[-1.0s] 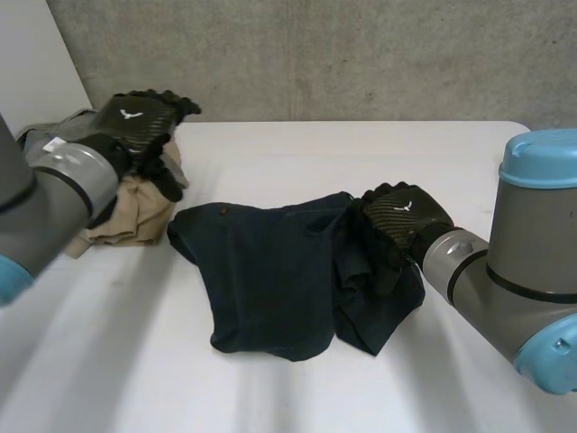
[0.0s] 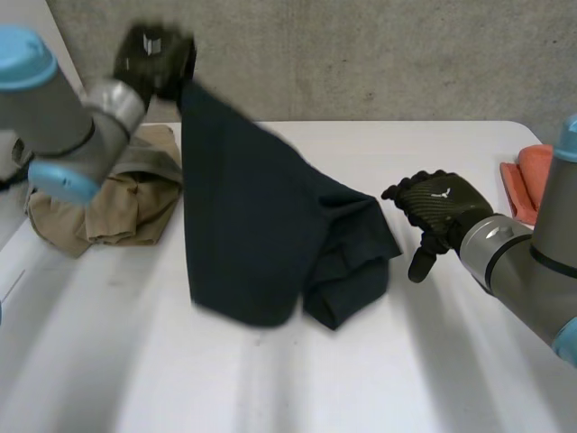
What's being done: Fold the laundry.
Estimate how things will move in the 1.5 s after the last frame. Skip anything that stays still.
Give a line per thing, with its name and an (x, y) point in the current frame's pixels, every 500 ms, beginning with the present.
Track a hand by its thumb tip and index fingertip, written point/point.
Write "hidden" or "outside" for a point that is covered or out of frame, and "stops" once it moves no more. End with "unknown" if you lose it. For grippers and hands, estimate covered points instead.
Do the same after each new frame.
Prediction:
dark navy shorts: (275, 221) (293, 221) (298, 262) (301, 224)
left gloved robot hand: (183, 95)/(191, 74) (365, 167)/(417, 122) (248, 236)/(267, 194) (224, 197)/(235, 166)
right gloved robot hand: (415, 277)/(383, 196) (485, 229)/(468, 149) (462, 296)/(401, 221) (439, 228)/(419, 198)

